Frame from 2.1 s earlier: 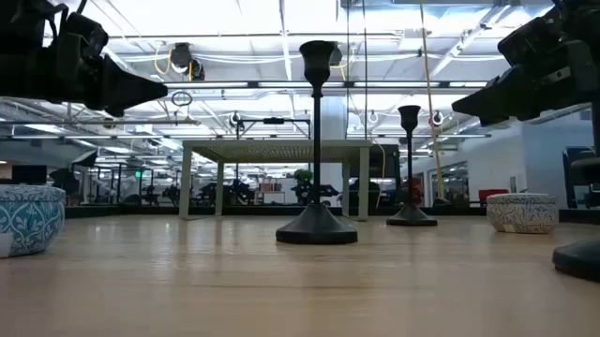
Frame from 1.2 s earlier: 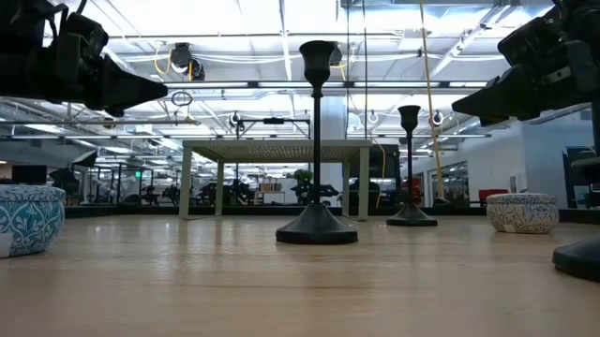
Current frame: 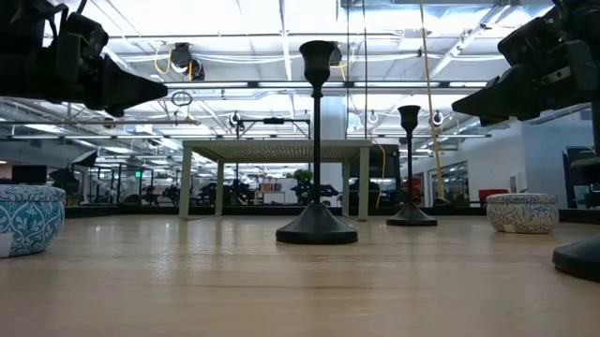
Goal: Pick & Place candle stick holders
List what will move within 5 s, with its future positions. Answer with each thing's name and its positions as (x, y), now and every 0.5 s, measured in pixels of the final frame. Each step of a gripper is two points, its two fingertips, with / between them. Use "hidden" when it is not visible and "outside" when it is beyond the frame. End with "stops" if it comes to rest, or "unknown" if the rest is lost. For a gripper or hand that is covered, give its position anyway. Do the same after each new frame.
black candlestick holder: (411, 166) (411, 166) (411, 166) (411, 166) (411, 166) (411, 166) (411, 166) (411, 165) (402, 120) (371, 77) (329, 93)
robot's left gripper: (168, 91)/(168, 90) (168, 91)/(168, 90) (168, 91)/(168, 90) (168, 91)/(168, 90) (169, 89)/(168, 88) (170, 80)/(169, 79) (173, 84)/(172, 78) (176, 86)/(175, 82) (176, 87)/(175, 83) (176, 85)/(175, 80) (176, 83)/(175, 77)
robot's right gripper: (457, 92)/(457, 93) (457, 93)/(457, 93) (457, 92)/(457, 92) (449, 63)/(449, 63) (447, 75)/(437, 86) (426, 124)/(425, 131) (407, 137)/(408, 144) (406, 152)/(406, 153) (409, 107)/(408, 108) (343, 39)/(343, 39) (324, 83)/(324, 83)

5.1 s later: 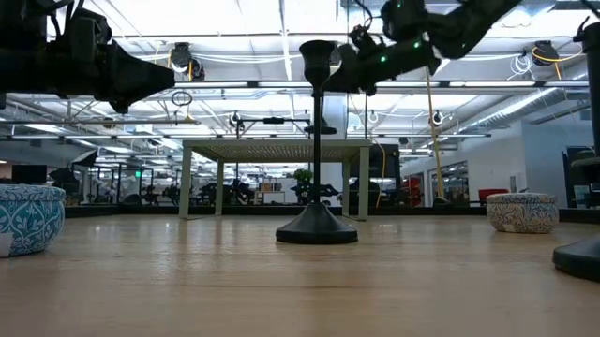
black candlestick holder: (321, 96) (327, 102) (333, 108) stops
black candlestick holder: (317, 143) (317, 143) (317, 143) (317, 143) (317, 143) (317, 143) (317, 143) (317, 143) (318, 142) (319, 125) (311, 101)
robot's left gripper: (176, 81)/(175, 74) (176, 81)/(175, 75) (176, 81)/(175, 75) (176, 81)/(175, 75) (176, 86)/(173, 78) (175, 67)/(169, 58) (239, 78)/(234, 68) (307, 102)/(297, 93) (328, 117)/(322, 109) (326, 114)/(326, 114) (312, 59)/(312, 57)
robot's right gripper: (323, 89)/(323, 89) (331, 102)/(331, 102) (332, 107)/(332, 107) (331, 106)/(335, 108) (338, 104)/(345, 107) (372, 102)/(375, 107) (390, 97)/(386, 106) (410, 118)/(404, 127) (412, 128)/(406, 136) (405, 124)/(399, 131) (393, 115)/(388, 123)

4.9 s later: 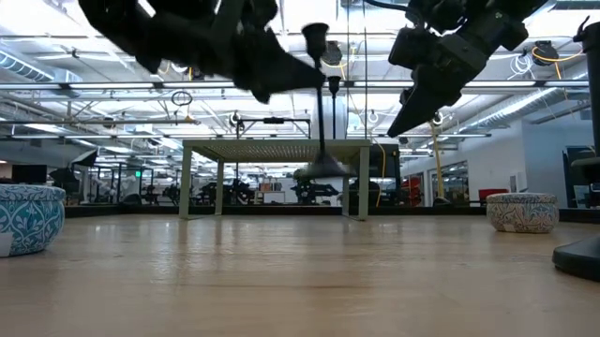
black candlestick holder: (321, 102) (271, 99) (234, 101) (226, 109) stops
black candlestick holder: (581, 256) (581, 256) (581, 256) (581, 256) (581, 256) (581, 256) (581, 256) (581, 256) (581, 256) (557, 240) (435, 158)
robot's left gripper: (322, 79)/(322, 78) (270, 44)/(270, 43) (229, 97)/(230, 96) (226, 98)/(227, 97) (233, 106)/(235, 105) (232, 112)/(234, 111) (228, 115)/(235, 113) (220, 101)/(229, 97) (215, 82)/(222, 76) (221, 77)/(227, 71) (223, 74)/(229, 68)
robot's right gripper: (396, 117)/(391, 125) (390, 112)/(385, 121) (386, 109)/(381, 117) (386, 109)/(381, 117) (386, 109)/(381, 117) (397, 111)/(385, 117) (430, 106)/(404, 115) (589, 47)/(516, 84) outside/(565, 42) outside/(563, 40) (482, 43)/(476, 46)

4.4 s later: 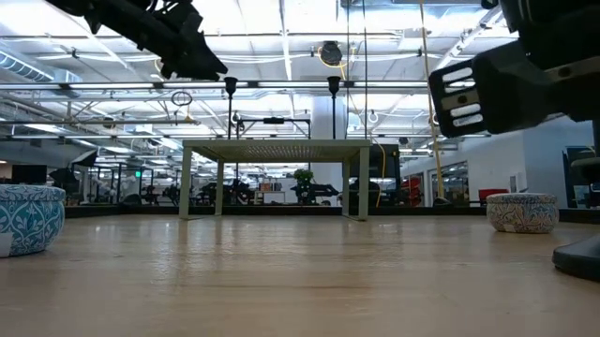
black candlestick holder: (581, 256) (460, 174) (338, 92) (270, 51) (275, 89) (278, 104) (280, 108) stops
robot's left gripper: (220, 77)/(227, 71) (222, 75)/(228, 69) (226, 71)/(231, 64) (229, 66)/(233, 60) (230, 65)/(234, 58) (230, 65)/(234, 58) (230, 65)/(234, 58) (230, 65)/(234, 58) (226, 74)/(226, 65) (214, 66)/(205, 52) (175, 105)/(160, 88)
robot's right gripper: outside/(563, 55) (566, 36)/(556, 40) (304, 13)/(303, 15) (271, 43)/(271, 44) (275, 91)/(276, 91) (282, 103)/(283, 104) (280, 107)/(282, 107) (277, 106)/(284, 108) (281, 112)/(291, 112) (272, 116)/(287, 114) (282, 131)/(295, 122)

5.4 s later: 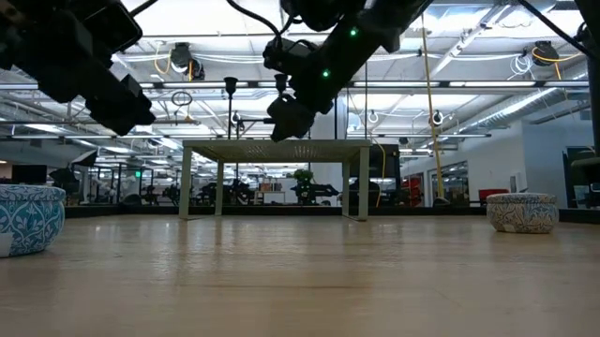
blue patterned candle tin: (21, 220) (21, 220) (21, 220) (21, 219) (24, 219) (69, 213) (210, 153) (263, 113) (248, 119) (232, 133) (232, 133)
robot's left gripper: (153, 121)/(124, 97) (159, 170)/(121, 157) (103, 182)/outside (95, 193)/outside (81, 233)/outside (115, 222)/(41, 227) (229, 161)/(224, 157) (271, 118)/(279, 117) (250, 124)/(263, 123) (231, 141)/(246, 139) (229, 139)/(245, 139)
robot's right gripper: (283, 138)/(293, 125) (280, 135)/(290, 123) (280, 135)/(291, 123) (279, 135)/(290, 123) (279, 135)/(290, 123) (279, 135)/(290, 123) (304, 91)/(314, 76) (360, 21)/(372, 15) (360, 23)/(368, 22) (359, 22)/(366, 22) (373, 34)/(376, 38)

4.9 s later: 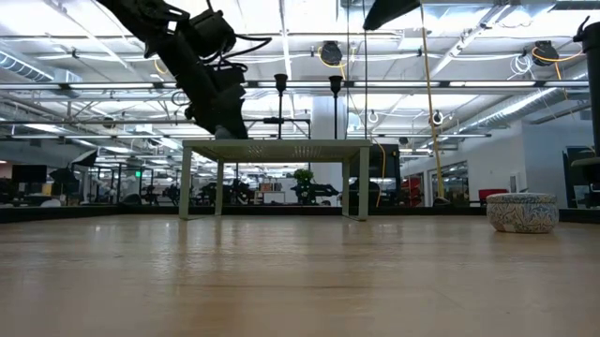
cream patterned candle tin: (522, 213) (522, 213) (522, 213) (521, 213) (516, 213) (513, 213) (512, 213) (511, 213) (510, 213) (461, 133) (371, 85)
robot's left gripper: (231, 141)/(246, 140) (230, 104)/(243, 100) (234, 70)/(241, 60) (237, 67)/(243, 57) (243, 59)/(249, 49) (243, 57)/(250, 47) (243, 58)/(249, 49) (243, 58)/(249, 49) (243, 58)/(249, 49) (243, 57)/(249, 48) (246, 53)/(252, 43)
robot's right gripper: (367, 28)/(372, 29) (405, 104)/(408, 103) (459, 145)/(459, 145) (517, 154)/(512, 155) (505, 170)/(490, 169) (471, 133)/(457, 138) (455, 127)/(445, 135) (505, 179)/(494, 185) (508, 207)/(498, 210) (449, 139)/(449, 150) (344, 69)/(355, 78)

